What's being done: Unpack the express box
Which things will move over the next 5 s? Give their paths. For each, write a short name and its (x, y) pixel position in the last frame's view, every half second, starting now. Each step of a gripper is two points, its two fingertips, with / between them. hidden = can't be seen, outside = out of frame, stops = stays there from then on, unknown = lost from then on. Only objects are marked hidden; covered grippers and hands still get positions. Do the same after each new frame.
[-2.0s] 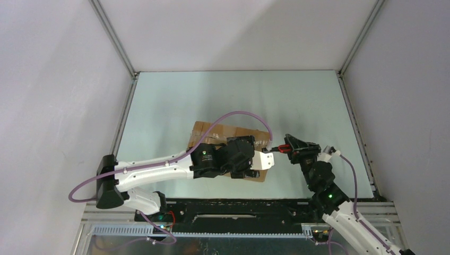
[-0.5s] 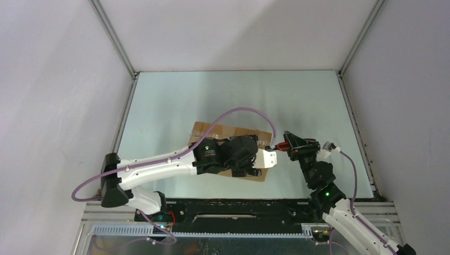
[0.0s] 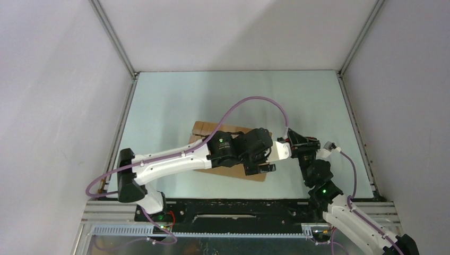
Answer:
robot's left gripper: (254, 143)/(258, 165) (251, 143)/(256, 166) (252, 145)/(256, 167) (252, 145)/(257, 167) (257, 140)/(263, 159) (252, 137)/(260, 159) (186, 129)/(208, 133) (195, 143)/(213, 140) (196, 145)/(212, 139) stops
robot's right gripper: (287, 128)/(286, 130) (288, 130)/(287, 132) (290, 130)/(289, 132) (286, 131)/(285, 133) (294, 125)/(293, 127) (297, 126)/(296, 128) (293, 131)/(291, 134) (293, 130)/(292, 132) (298, 128)/(296, 130) stops

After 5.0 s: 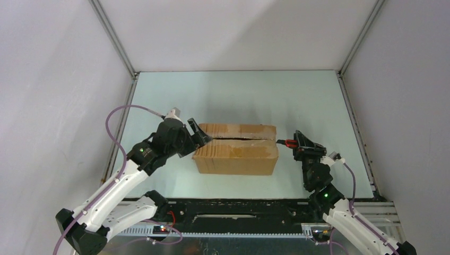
red and black utility knife: (298, 145) (298, 145) (297, 144) (294, 145) (296, 146) (297, 147) (297, 147) (298, 147) (304, 144) (307, 139) (303, 135)
robot's left gripper: (196, 147)/(211, 139) (196, 147)/(211, 139) (199, 146)/(213, 139) (198, 144)/(213, 137) (196, 147)/(214, 140) (194, 136)/(215, 142) (241, 138)/(247, 161) (262, 144)/(261, 169) (263, 139)/(262, 164) (277, 131)/(282, 153) (281, 149)/(288, 159)
robot's right gripper: (297, 131)/(296, 133) (297, 130)/(295, 133) (294, 129)/(292, 131) (288, 130)/(287, 132) (293, 131)/(292, 133) (291, 132)/(290, 135) (290, 133)/(288, 135) (291, 132)/(290, 135) (294, 133)/(293, 135) (296, 118)/(296, 119) (288, 119)/(287, 119)

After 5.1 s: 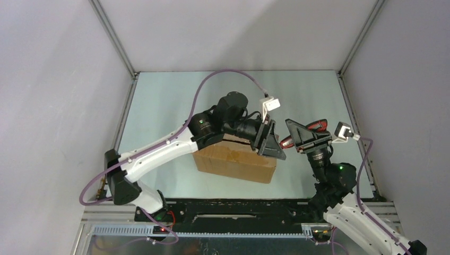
red and black utility knife: (302, 135) (299, 136) (290, 141) (286, 142) (283, 144) (279, 149) (276, 154) (274, 156) (272, 156) (271, 157) (270, 159)
robot's left gripper: (281, 151)/(285, 156) (275, 149)/(275, 149) (264, 159)/(264, 159) (260, 156)/(260, 156) (257, 157)/(257, 157) (251, 163)/(251, 163) (249, 165)/(249, 165) (247, 167)/(247, 167) stops
robot's right gripper: (287, 119)/(287, 118) (286, 122)/(286, 118) (275, 138)/(276, 134) (276, 147)/(277, 140) (277, 145)/(277, 137) (274, 154)/(274, 145) (270, 159)/(270, 151) (270, 163)/(269, 154) (266, 164)/(266, 155) (267, 162)/(267, 154) (266, 161)/(265, 160)

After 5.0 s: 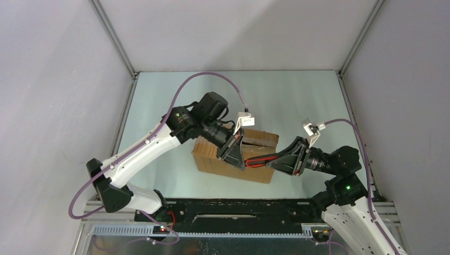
brown cardboard box: (236, 152) (236, 152) (237, 151) (238, 150) (232, 149) (220, 147) (212, 145) stops
red and black utility knife: (270, 159) (282, 150) (291, 151) (296, 156) (293, 154) (283, 146) (277, 143) stops
robot's left gripper: (245, 168)/(245, 168) (243, 142)/(252, 162) (256, 142)/(259, 168) (263, 148)/(263, 172) (246, 140)/(248, 164) (233, 136)/(238, 157) (233, 137)/(237, 156) stops
robot's right gripper: (265, 162)/(265, 160) (284, 147)/(285, 147) (302, 154)/(303, 156) (302, 161)/(304, 163) (286, 151)/(287, 153) (284, 136)/(285, 138) (280, 143)/(280, 145) stops

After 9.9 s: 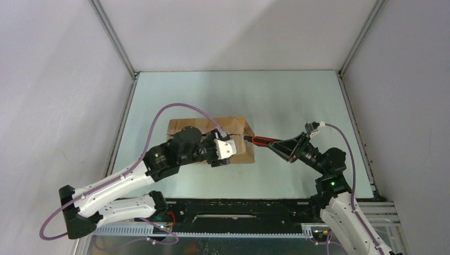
brown cardboard box: (210, 141) (213, 140) (216, 139) (218, 139) (219, 142) stops
robot's right gripper: (269, 143)/(268, 145) (271, 144)/(270, 144) (268, 143)/(268, 144) (273, 145)/(272, 145) (277, 141)/(277, 142) (276, 144)/(275, 145) (271, 143)/(271, 144) (272, 144)/(272, 145) (273, 145)/(273, 146) stops

